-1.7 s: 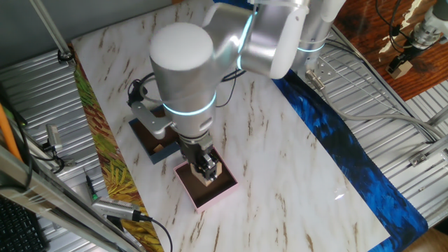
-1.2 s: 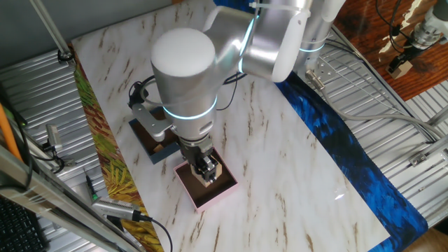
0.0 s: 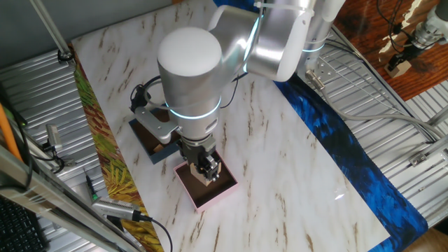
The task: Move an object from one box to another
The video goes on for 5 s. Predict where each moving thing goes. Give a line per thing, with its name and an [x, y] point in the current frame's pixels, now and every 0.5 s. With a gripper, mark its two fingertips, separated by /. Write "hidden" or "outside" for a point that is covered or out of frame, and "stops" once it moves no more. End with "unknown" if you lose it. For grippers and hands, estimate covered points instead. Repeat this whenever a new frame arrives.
large wooden cube: [205, 170] [204, 171] [205, 167] [207, 166] [209, 171] [209, 172] [209, 172] [209, 172] [210, 173] [213, 174] [215, 174]
left gripper: [199, 165]/[211, 178] [199, 165]/[210, 180] [199, 161]/[211, 175] [201, 160]/[213, 174] [203, 165]/[214, 179] [203, 167]/[214, 181] [203, 167]/[214, 181] [203, 167]/[214, 181] [205, 167]/[216, 181] [207, 168]/[217, 182] [209, 169]/[219, 182]

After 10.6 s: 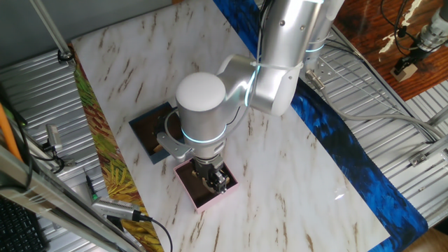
right gripper: [397, 73]/[408, 66] [397, 73]/[408, 66] [398, 73]/[409, 66] [399, 72]/[410, 65] [399, 72]/[411, 65] [400, 71]/[412, 64] [402, 71]/[413, 64] [403, 70]/[414, 64] stops

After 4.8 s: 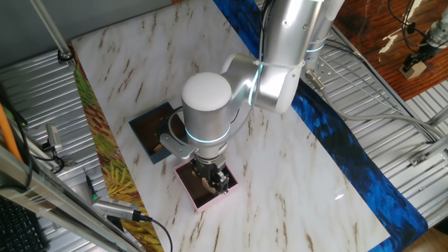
left gripper: [204, 171]/[221, 192] [203, 171]/[221, 192] [203, 171]/[221, 192] [203, 171]/[222, 192] [203, 171]/[222, 192] [201, 171]/[220, 192] [199, 172]/[218, 193] [201, 173]/[217, 192] [203, 176]/[215, 191] [204, 178]/[213, 190] [208, 184]/[211, 187]

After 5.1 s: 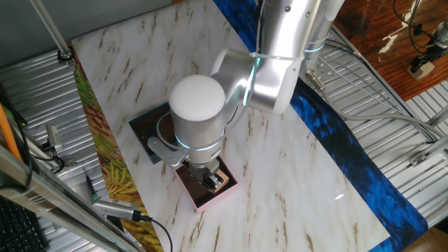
wooden block: [421, 69] [424, 67] [425, 67] [427, 67] [427, 67] [427, 67] [427, 67] [428, 67] [428, 67] [430, 67] [433, 65]
left gripper: [209, 184]/[211, 187] [209, 183]/[211, 185] [201, 176]/[204, 179] [192, 168]/[194, 171] [193, 169]/[195, 172] [189, 167]/[192, 169] [183, 156]/[186, 159] [180, 153]/[183, 156] [179, 155]/[182, 157] [175, 150]/[178, 153] [167, 145]/[170, 147]
right gripper: [413, 71]/[423, 64] [416, 69]/[427, 62] [417, 69]/[428, 62] [419, 69]/[430, 62] [419, 68]/[430, 62] [419, 68]/[430, 62] [419, 68]/[430, 62] [420, 68]/[431, 62] [420, 68]/[431, 62] [421, 67]/[433, 62] [424, 66]/[436, 60]

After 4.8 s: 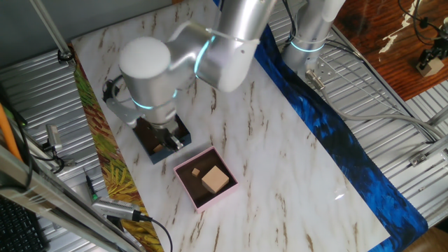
left gripper: [172, 148]/[175, 150] [160, 140]/[163, 143] [160, 140]/[162, 143] [159, 141]/[162, 143] [157, 138]/[163, 145] [155, 134]/[166, 147] stops

